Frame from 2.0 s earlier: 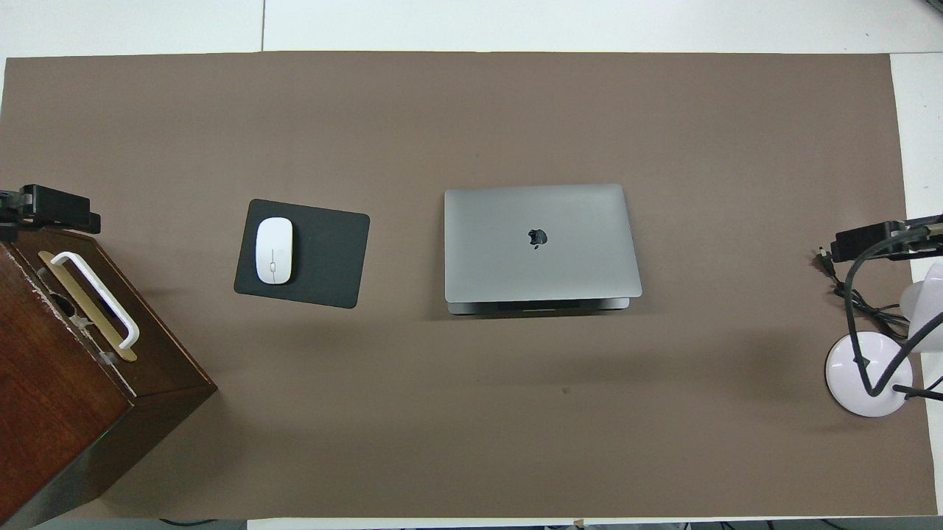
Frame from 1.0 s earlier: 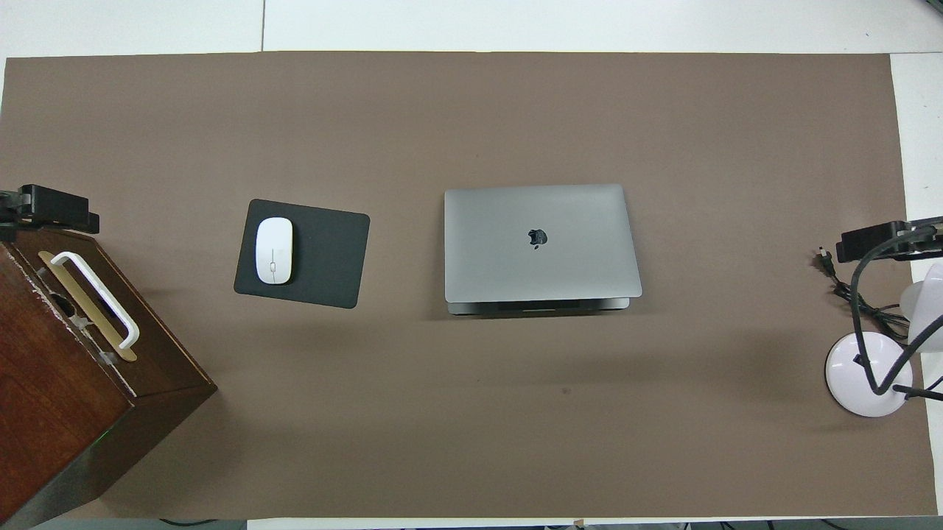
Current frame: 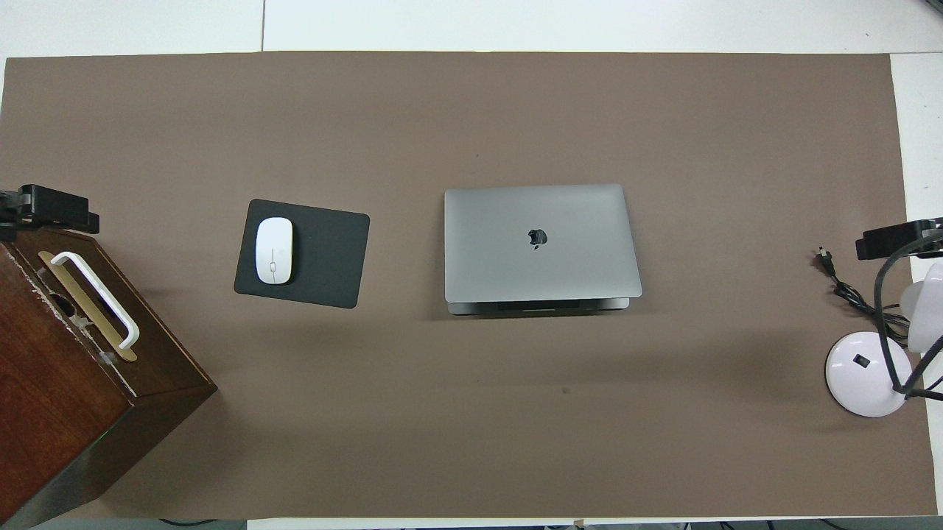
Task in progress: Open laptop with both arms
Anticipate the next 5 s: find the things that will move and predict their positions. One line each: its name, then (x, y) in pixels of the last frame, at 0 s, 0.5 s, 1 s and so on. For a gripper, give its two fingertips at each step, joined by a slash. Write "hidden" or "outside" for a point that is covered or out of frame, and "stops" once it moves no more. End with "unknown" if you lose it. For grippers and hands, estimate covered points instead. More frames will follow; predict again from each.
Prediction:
robot's left gripper: (89, 223)/(11, 231) (87, 219)/(10, 228) (83, 221)/(22, 228) (62, 225)/(61, 225) (115, 234)/(114, 234) (179, 255)/(179, 255) (244, 272)/(243, 272) (304, 285)/(303, 285) (354, 292)/(353, 292) (398, 300)/(397, 300) (421, 308)/(420, 307)
robot's right gripper: outside/(866, 247) (939, 246)/(855, 252) (867, 240)/(796, 233) (784, 246)/(718, 225) (713, 251)/(652, 233) (709, 258)/(650, 245) (691, 298)/(650, 280) (660, 333)/(647, 303) (618, 361)/(621, 324) (612, 360)/(615, 318) (605, 360)/(603, 318)

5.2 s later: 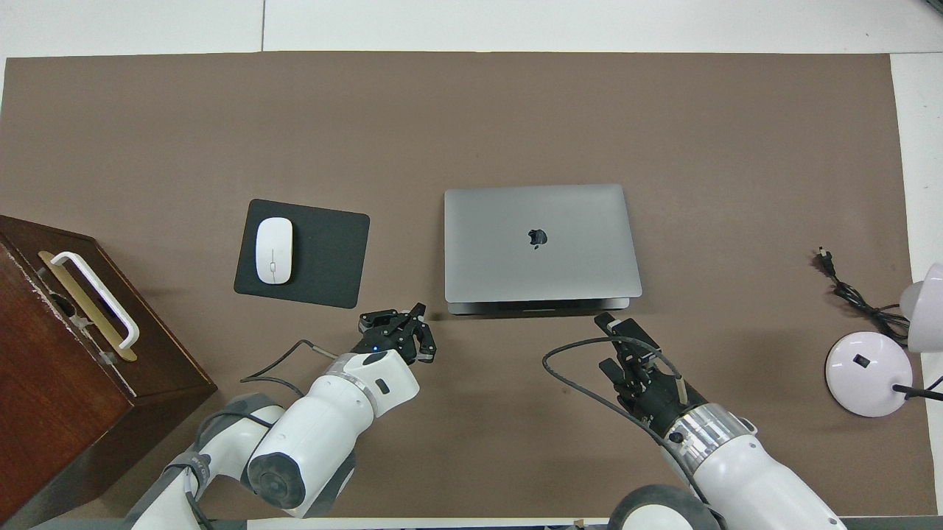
robot's left gripper: (424, 304)/(424, 303) (438, 294)/(438, 293) (449, 290)/(449, 290) stops
robot's right gripper: (604, 359)/(599, 318) (616, 358)/(610, 317) (613, 349)/(607, 308) (602, 339)/(593, 297) (595, 324)/(586, 281) (599, 308)/(591, 266) (593, 298)/(585, 255) (586, 287)/(578, 243) (572, 261)/(566, 216) (561, 238)/(556, 190) (552, 207)/(548, 157)

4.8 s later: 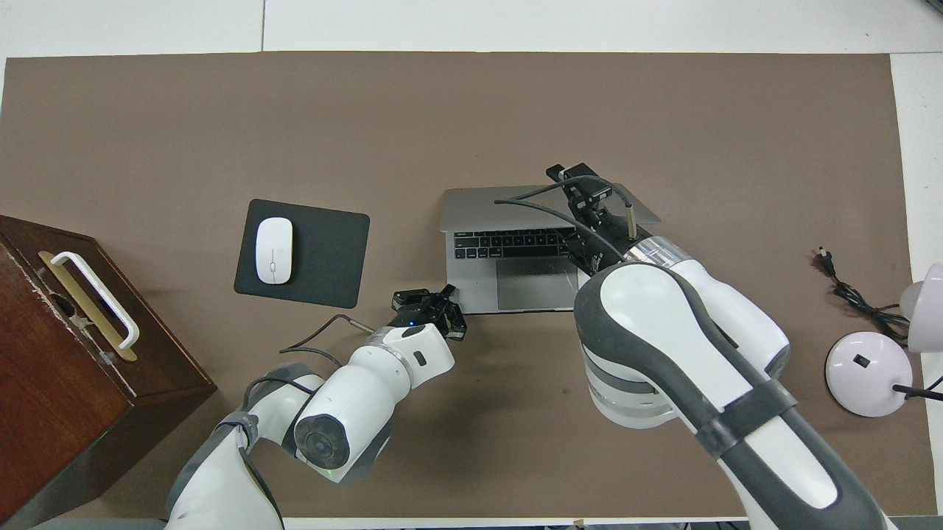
silver laptop: (541, 247) (541, 241) (541, 234) (541, 226) (541, 216) stops
robot's left gripper: (453, 287)/(452, 287) (453, 287)/(452, 287) (453, 287)/(452, 287) (453, 287)/(452, 287) (453, 287)/(452, 287) (453, 287)/(452, 287) (453, 287)/(452, 287) (452, 287)/(452, 287) (455, 284)/(454, 284) (462, 272)/(461, 272) (454, 262)/(454, 262)
robot's right gripper: (556, 219)/(552, 170) (551, 182)/(549, 130) (569, 155)/(571, 100) (574, 148)/(573, 94) (577, 128)/(576, 74) (548, 112)/(541, 56) (519, 72)/(509, 9) (532, 11)/outside outside outside (692, 19)/outside

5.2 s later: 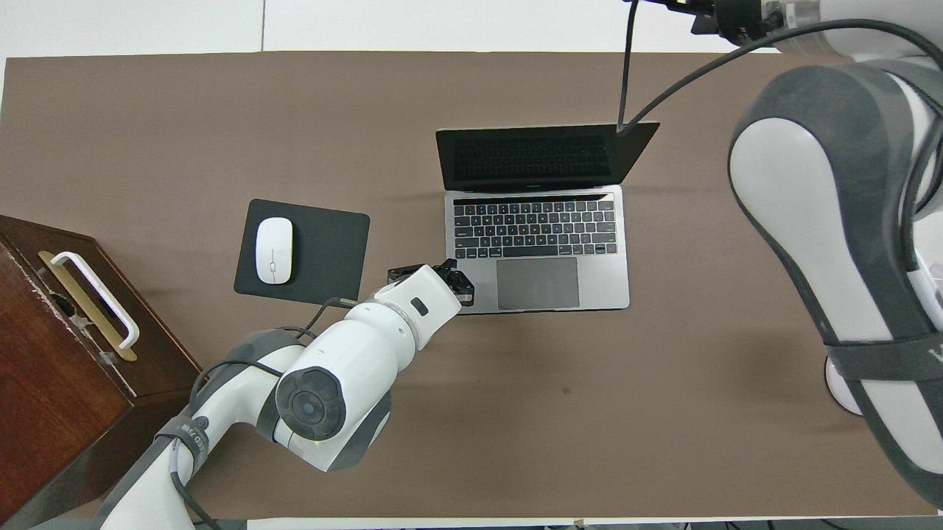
robot's left gripper: (446, 260)/(446, 259) (406, 270)/(406, 270) (357, 266)/(356, 265) (278, 263)/(278, 263) (237, 260)/(197, 255) (170, 258)/(101, 255) (99, 269)/(27, 265) (65, 300)/outside (60, 285)/outside (69, 251)/outside (57, 229)/outside
robot's right gripper: (736, 39)/(664, 23) (859, 71)/(770, 91) outside/(863, 144) (927, 206)/(845, 208) (854, 225)/(777, 224) (812, 236)/(735, 243) (886, 256)/(798, 263) (917, 238)/(823, 245) (925, 232)/(831, 238) (937, 246)/(845, 248) (934, 253)/(842, 255)

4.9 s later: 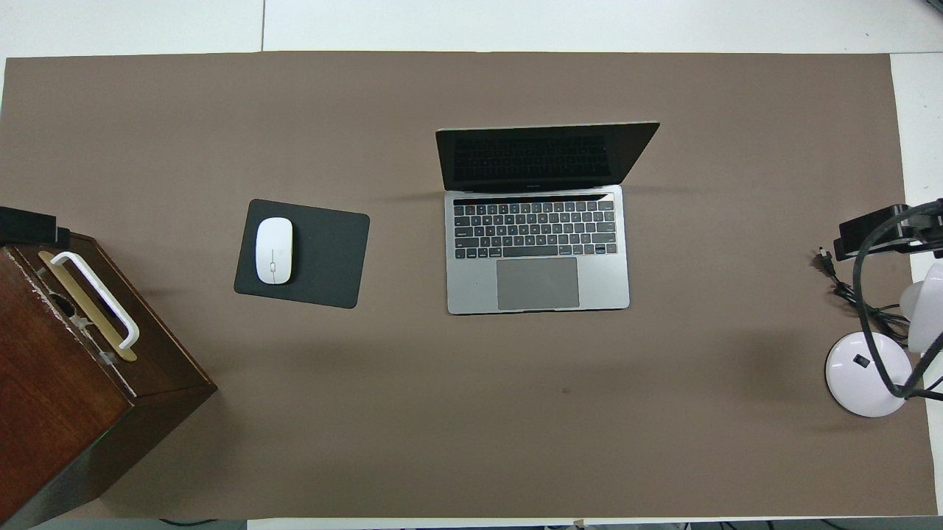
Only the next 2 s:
robot's left gripper: (54, 229)/outside (72, 233)/outside stops
robot's right gripper: (935, 252)/(843, 254) (935, 253)/(844, 255) (939, 254)/(848, 255) outside/(862, 243) outside/(866, 243)

